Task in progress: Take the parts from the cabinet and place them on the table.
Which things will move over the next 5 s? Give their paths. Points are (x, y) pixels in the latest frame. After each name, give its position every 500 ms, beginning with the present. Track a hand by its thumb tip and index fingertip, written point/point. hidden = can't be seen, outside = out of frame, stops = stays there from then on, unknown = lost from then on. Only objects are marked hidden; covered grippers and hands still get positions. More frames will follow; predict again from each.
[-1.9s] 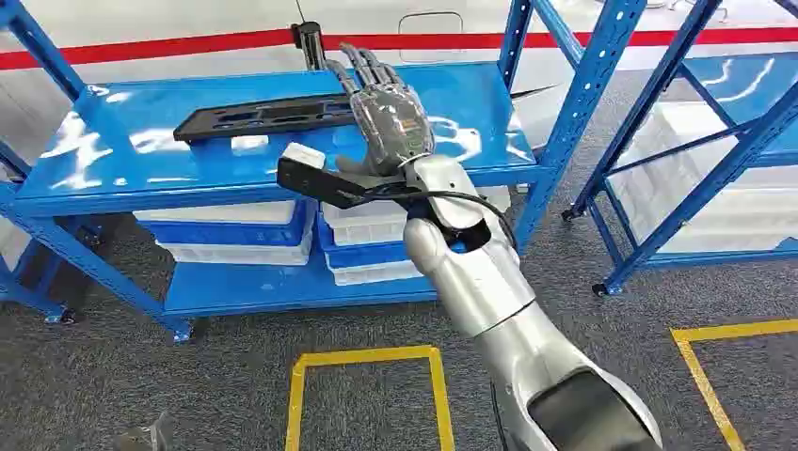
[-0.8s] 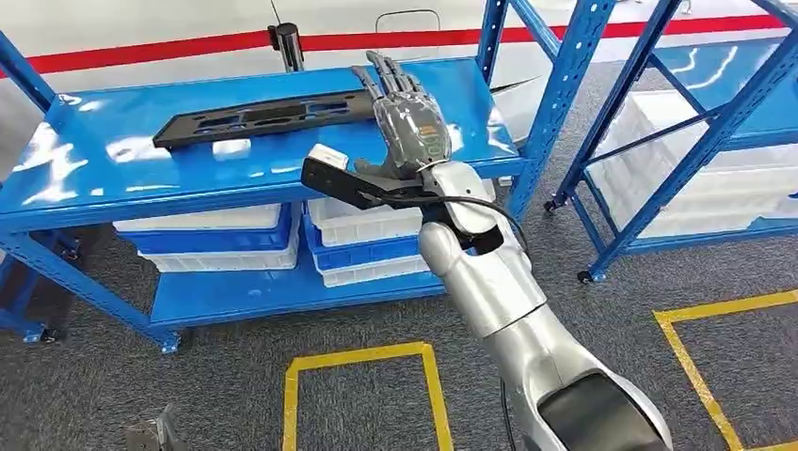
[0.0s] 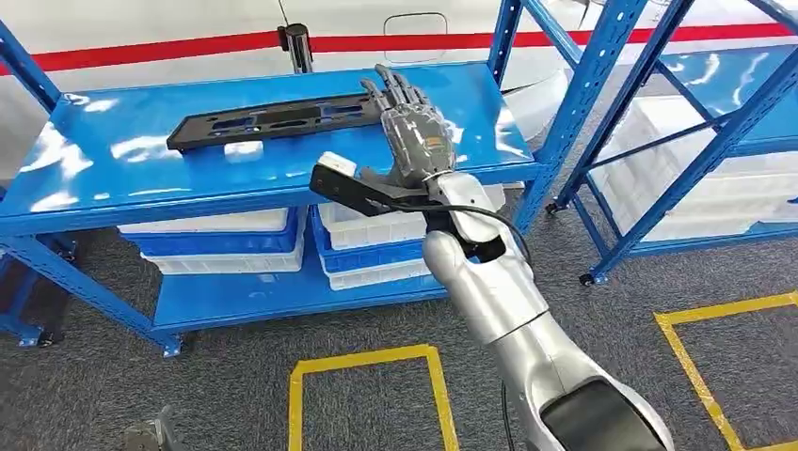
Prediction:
black plastic license plate holder: (282, 120) (264, 131) (268, 143) (271, 156) (268, 170) (244, 193) (233, 217) (223, 238) (215, 257) (210, 269) (248, 265)
right robot hand: (363, 173)/(363, 81) (363, 173)/(363, 81) (366, 176)/(365, 85) (368, 179)/(367, 89) (371, 180)/(370, 92) (365, 184)/(363, 96) (336, 207)/(325, 122) (298, 236)/(284, 153) (254, 271)/(241, 187) (196, 330)/(180, 240) (167, 353)/(158, 264)
left robot hand: (126, 432)/(166, 409) (131, 434)/(171, 409) (134, 432)/(172, 408) (137, 431)/(174, 408) (141, 428)/(176, 406) (147, 424)/(183, 401) outside outside outside outside outside

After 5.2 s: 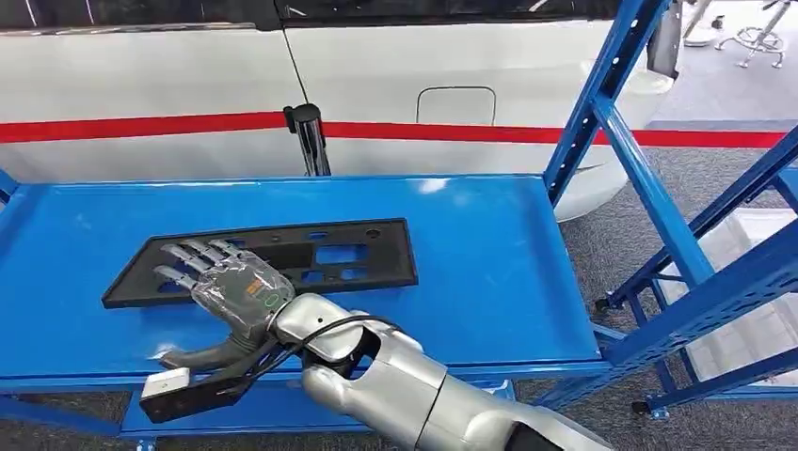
black plastic license plate holder: (267, 262) (254, 264) (258, 264) (258, 264) (258, 264) (258, 264) (258, 264) (258, 263) (247, 255) (206, 234) (253, 178)
right robot hand: (160, 358)/(155, 269) (173, 366)/(152, 275) (204, 362)/(152, 279) (221, 352)/(159, 280) (243, 336)/(191, 270) (264, 321)/(224, 260) (283, 304)/(253, 253) (297, 288)/(274, 252) (294, 281)/(271, 256) (288, 271)/(260, 244) (322, 244)/(315, 218)

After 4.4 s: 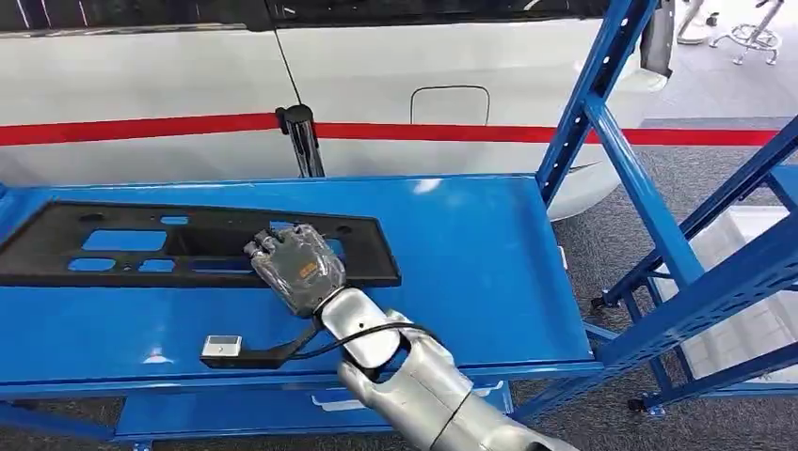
black plastic license plate holder: (197, 245) (244, 189) (290, 133) (346, 97) (417, 91) (475, 90) (496, 82) (546, 103) (557, 112) (572, 111) (573, 103)
right robot hand: (282, 277)/(249, 249) (315, 250)/(304, 223) (349, 223)/(359, 197) (389, 207)/(411, 184) (439, 209)/(460, 190) (482, 212)/(502, 196) (495, 209)/(519, 196) (524, 230)/(549, 221) (530, 243)/(557, 232) (542, 245)/(568, 234) (545, 238)/(571, 225)

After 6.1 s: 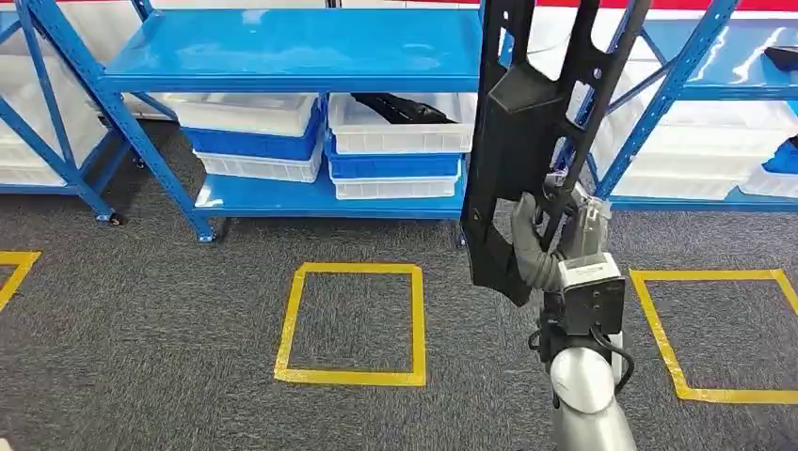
black plastic license plate holder: (549, 67) (529, 62) (529, 71) (528, 76) (526, 77) (518, 75) (503, 72) (488, 70) (478, 69) (471, 69) (464, 79)
right robot hand: (526, 196)/(550, 182) (514, 191)/(537, 177) (513, 200)/(536, 187) (513, 207)/(535, 194) (513, 206)/(536, 193) (510, 202)/(532, 189) (500, 198)/(522, 184) (490, 195)/(513, 180) (483, 193)/(505, 178) (477, 192)/(500, 178) (477, 201)/(499, 186)
human hand on the right: outside outside outside outside outside outside outside (60, 233)/(70, 221) (91, 217)/(102, 206) (144, 191)/(155, 182) (199, 168)/(210, 159)

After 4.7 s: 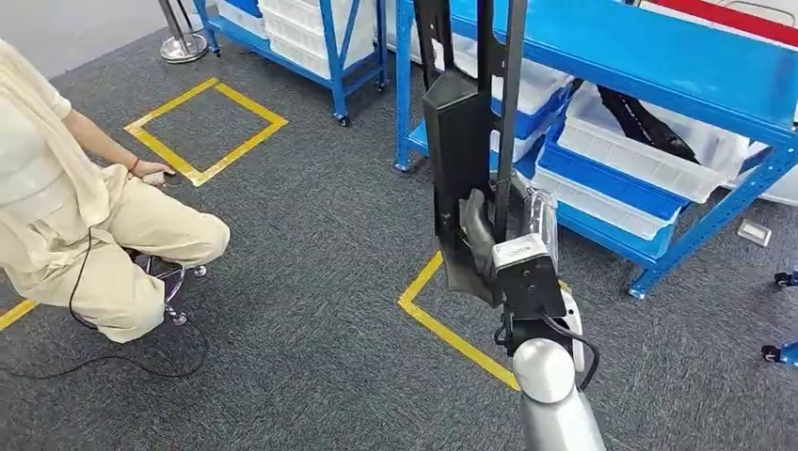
black plastic license plate holder: (468, 69) (468, 103) (466, 130) (471, 140) (472, 141) (460, 140) (425, 123) (396, 109) (387, 106) (381, 105) (375, 103)
right robot hand: (475, 192)/(497, 178) (482, 221)/(504, 205) (479, 246)/(501, 228) (486, 257)/(507, 240) (487, 258)/(509, 241) (482, 259)/(503, 239) (459, 239)/(478, 217) (437, 225)/(457, 203) (427, 220)/(447, 198) (421, 217)/(440, 195) (414, 213)/(433, 192)
human hand on the left: outside (1, 72)/(14, 91) (25, 50)/(46, 63) (104, 32)/(124, 42) (152, 9)/(170, 19) (224, 1)/(240, 6) (286, 1)/(303, 10) outside outside outside (550, 12)/(564, 31)
human hand on the right: (165, 181)/(176, 172) (224, 161)/(235, 154) (265, 149)/(276, 144) (320, 142)/(330, 138) (361, 143)/(372, 139) (404, 154)/(416, 154) (428, 153)/(439, 153) (490, 161)/(502, 162) (538, 175)/(552, 178) (580, 190)/(594, 195) (622, 206)/(637, 212)

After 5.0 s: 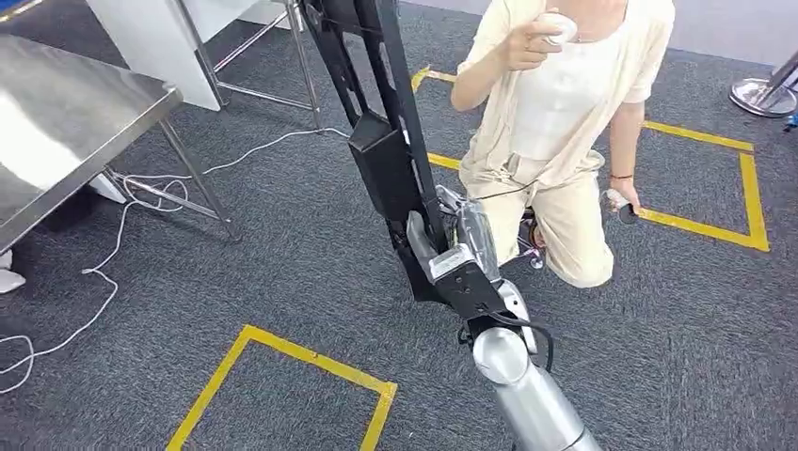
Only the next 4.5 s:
black plastic license plate holder: (375, 103) (382, 104) (383, 107) (371, 109) (388, 114) (399, 118) (397, 113) (407, 117) (407, 123) (407, 129)
right robot hand: (414, 213)/(433, 192) (417, 212)/(436, 192) (419, 214)/(438, 194) (417, 217)/(434, 195) (426, 221)/(445, 200) (434, 224)/(453, 204) (434, 219)/(454, 198) (440, 221)/(459, 201) (441, 226)/(459, 206) (441, 231)/(460, 212)
human hand on the left: (550, 12)/(564, 31) (621, 28)/(635, 49) (693, 48)/(705, 74) (774, 93)/(781, 117) (787, 90)/(796, 124) (788, 87)/(796, 122) (790, 105)/(796, 137) (764, 91)/(769, 130) (776, 118)/(781, 157) (788, 145)/(792, 184)
human hand on the right: (622, 206)/(637, 212) (671, 238)/(688, 246) (721, 274)/(738, 283) (775, 324)/(787, 338) (786, 334)/(796, 349) (783, 336)/(796, 350) (779, 341)/(796, 356) (781, 345)/(796, 360) (785, 365)/(796, 380) (789, 386)/(796, 401)

